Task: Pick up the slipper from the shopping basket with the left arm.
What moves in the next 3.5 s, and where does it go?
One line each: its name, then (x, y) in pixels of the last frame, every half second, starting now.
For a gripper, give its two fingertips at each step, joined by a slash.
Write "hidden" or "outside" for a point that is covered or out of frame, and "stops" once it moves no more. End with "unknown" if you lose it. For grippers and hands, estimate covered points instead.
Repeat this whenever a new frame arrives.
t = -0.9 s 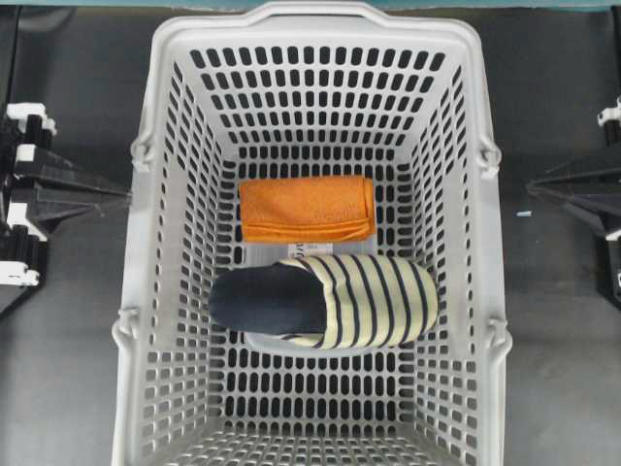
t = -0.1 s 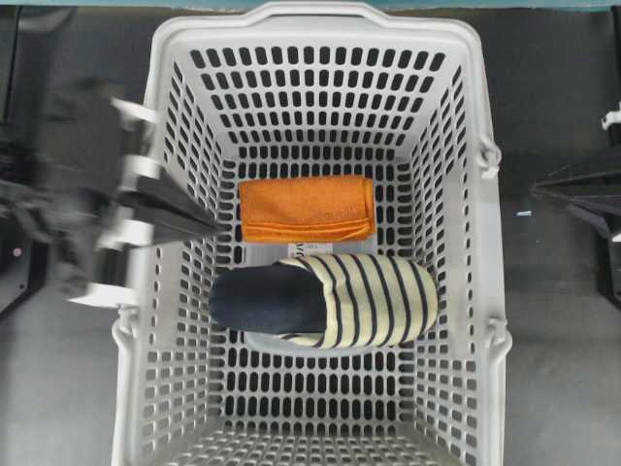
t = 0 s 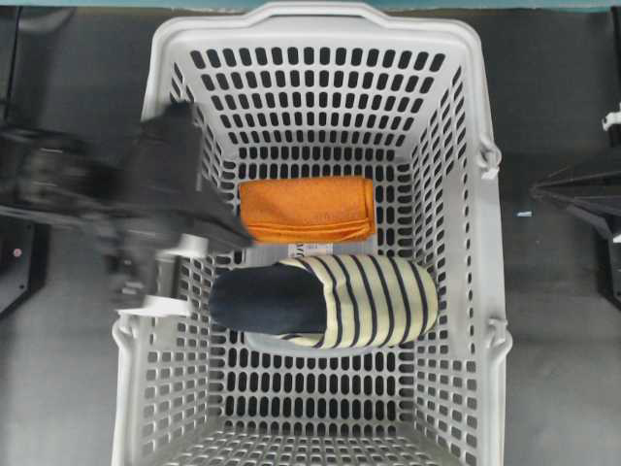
robot's left gripper: (251, 236)/(251, 243) (355, 271)/(354, 280) (365, 267)/(358, 346) (350, 280)/(351, 353) (349, 302)/(349, 312) (362, 289)/(362, 301) (342, 283)/(341, 295) (350, 283)/(349, 296)

